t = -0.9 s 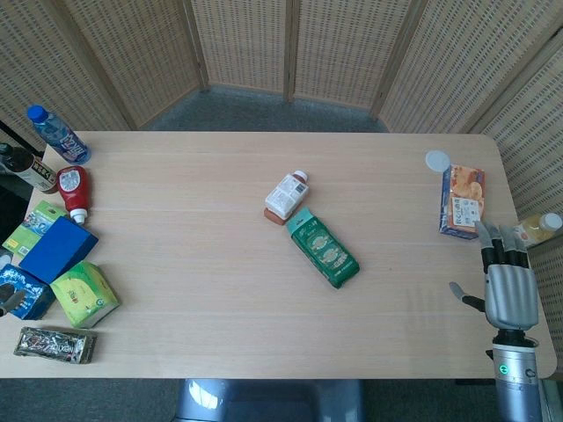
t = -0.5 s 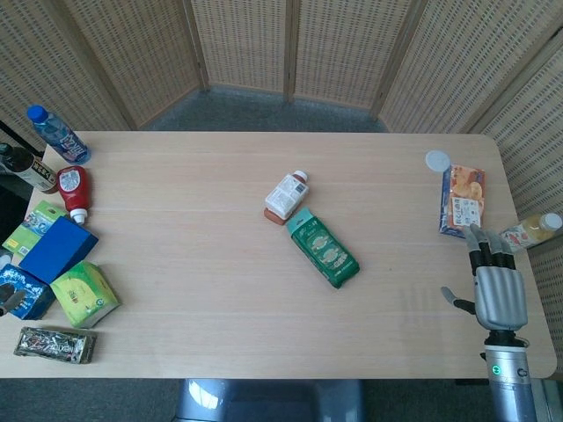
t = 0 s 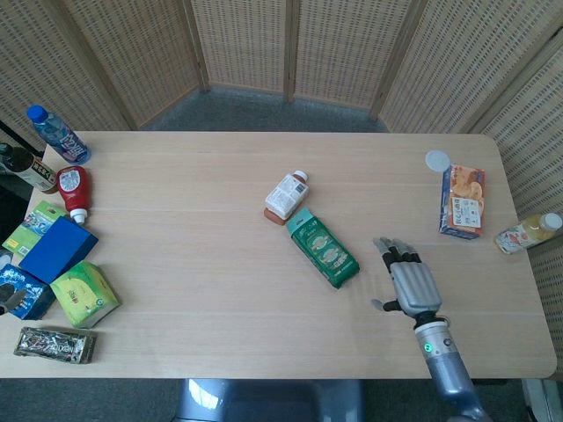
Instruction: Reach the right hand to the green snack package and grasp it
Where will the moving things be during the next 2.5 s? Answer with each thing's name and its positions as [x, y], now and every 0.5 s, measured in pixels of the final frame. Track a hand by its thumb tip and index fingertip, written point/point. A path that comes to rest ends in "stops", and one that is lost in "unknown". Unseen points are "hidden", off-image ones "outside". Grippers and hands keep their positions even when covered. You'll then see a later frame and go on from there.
right robot hand: [373, 302]/[375, 240] [324, 294]/[323, 237] [318, 280]/[320, 225] [316, 275]/[321, 222] [319, 268]/[327, 222] [323, 270]/[331, 229]

